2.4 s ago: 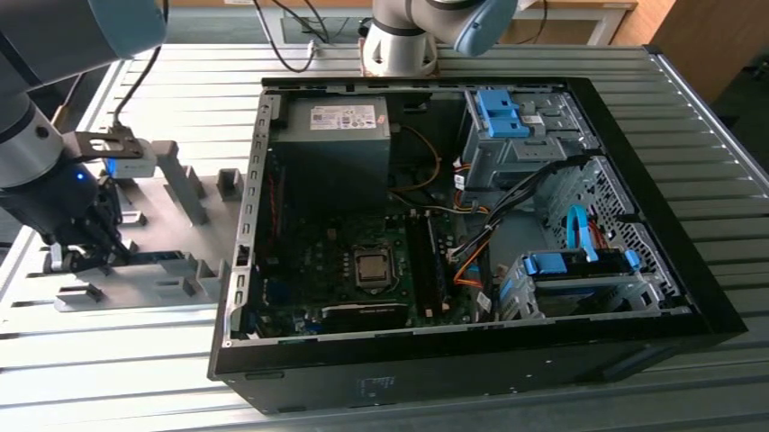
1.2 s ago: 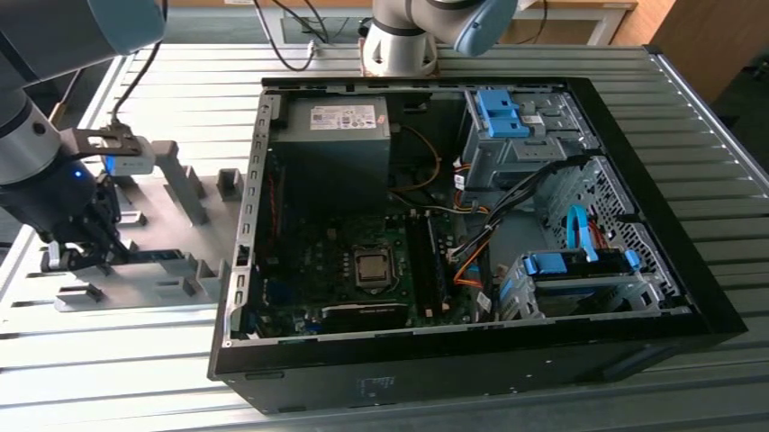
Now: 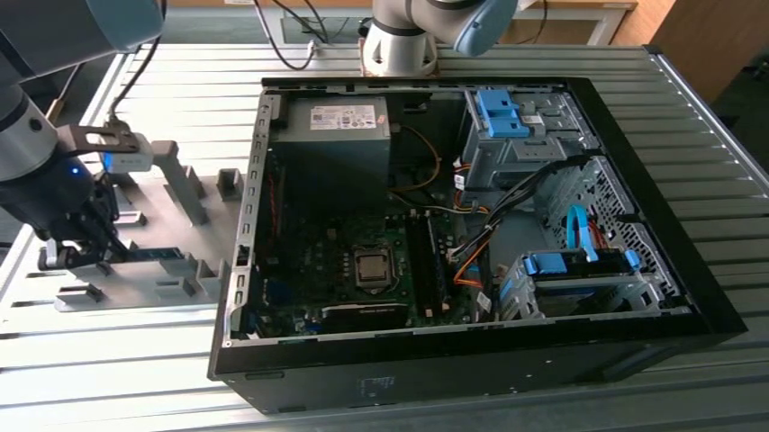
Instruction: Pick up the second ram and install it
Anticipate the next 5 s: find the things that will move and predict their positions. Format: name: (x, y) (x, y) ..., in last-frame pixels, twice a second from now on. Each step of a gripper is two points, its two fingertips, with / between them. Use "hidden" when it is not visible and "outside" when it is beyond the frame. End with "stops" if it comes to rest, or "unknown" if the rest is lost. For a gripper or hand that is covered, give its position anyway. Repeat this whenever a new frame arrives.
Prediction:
RAM stick: (127, 256) (126, 254) (125, 253) (124, 252) (123, 251) (122, 250) (121, 248) (120, 247) stops
gripper: (120, 258)/(119, 260) (119, 257)/(118, 259) (118, 256)/(117, 258) (117, 255)/(116, 257) (116, 254)/(115, 256) (115, 253)/(114, 255) (114, 251)/(113, 254) (112, 250)/(111, 253) stops

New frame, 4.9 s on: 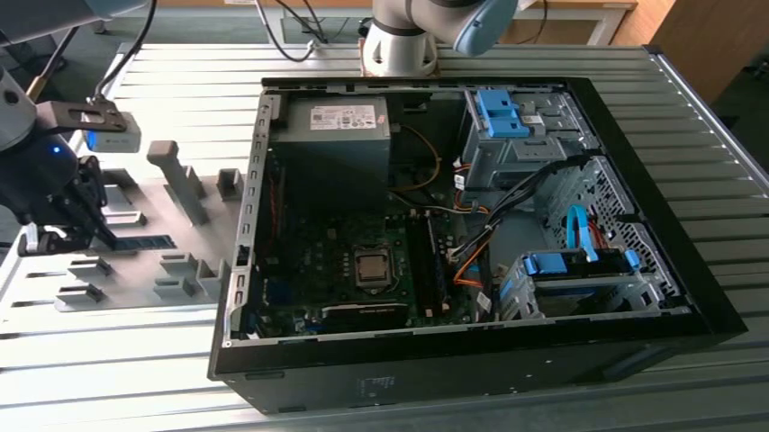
RAM stick: (117, 244) (115, 243) (113, 242) (112, 240) (110, 238) (108, 236) (106, 234) (104, 231) (102, 229) (99, 226) (97, 224)
gripper: (109, 247)/(108, 249) (108, 245)/(107, 248) (106, 244)/(105, 247) (105, 242)/(104, 245) (103, 240)/(102, 243) (101, 238)/(100, 241) (99, 236)/(98, 239) (97, 234)/(96, 237) (95, 232)/(94, 235) (93, 230)/(91, 233) (90, 227)/(89, 230)

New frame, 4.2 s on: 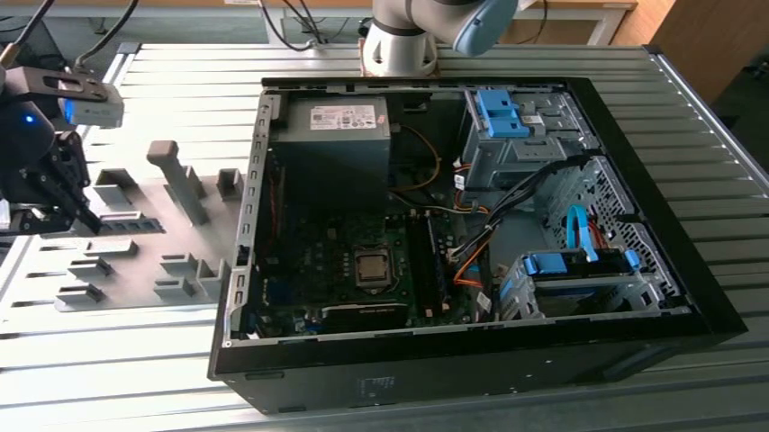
RAM stick: (101, 228) (98, 225) (96, 223) (93, 220) (91, 218) (88, 215) (84, 211) (81, 208) (77, 204) (74, 200) (70, 196)
gripper: (94, 231)/(93, 234) (92, 229)/(90, 232) (89, 226)/(88, 229) (86, 223)/(85, 226) (84, 221)/(83, 224) (81, 218)/(80, 221) (78, 215)/(77, 218) (76, 212)/(74, 215) (72, 209)/(71, 212) (69, 205)/(67, 208) (65, 201)/(63, 204)

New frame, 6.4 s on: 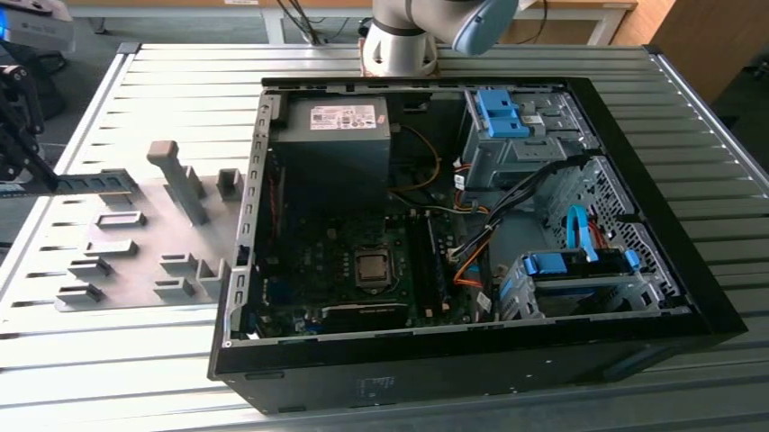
RAM stick: (60, 185) (56, 180) (49, 174) (40, 167) (35, 161) (30, 155) (26, 151) (26, 151) (29, 151) (32, 151) (37, 151)
gripper: (53, 189)/(52, 192) (49, 185)/(47, 188) (44, 180)/(42, 183) (35, 171)/(34, 174) (30, 166)/(28, 169) (24, 160)/(22, 164) (22, 157)/(20, 161) (22, 157)/(20, 161) (25, 157)/(23, 161) (29, 157)/(27, 160) (33, 157)/(32, 160)

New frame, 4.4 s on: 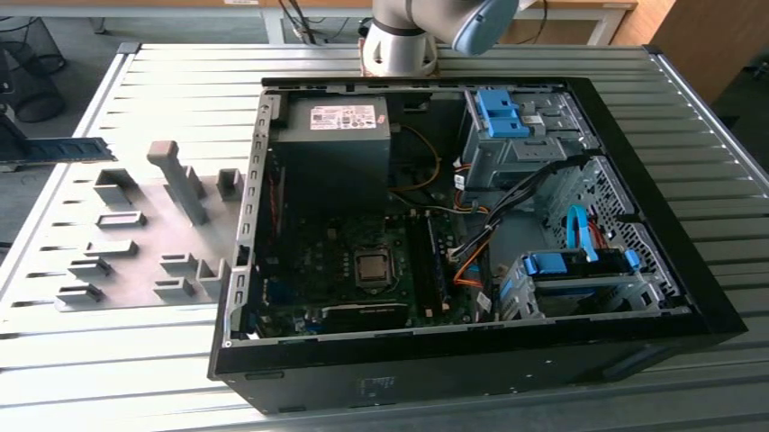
RAM stick: (31, 151) (36, 151) (41, 151) (44, 150) (49, 150) (53, 150) (57, 150) (62, 150) (66, 150) (70, 150) (74, 150)
gripper: (28, 157)/(26, 160) (33, 157)/(31, 160) (37, 157)/(35, 160) (41, 157)/(39, 160) (45, 157)/(44, 160) (50, 157)/(48, 160) (55, 157)/(53, 160) (59, 157)/(58, 160) (64, 156)/(63, 160) (69, 156)/(67, 159) (74, 156)/(72, 159)

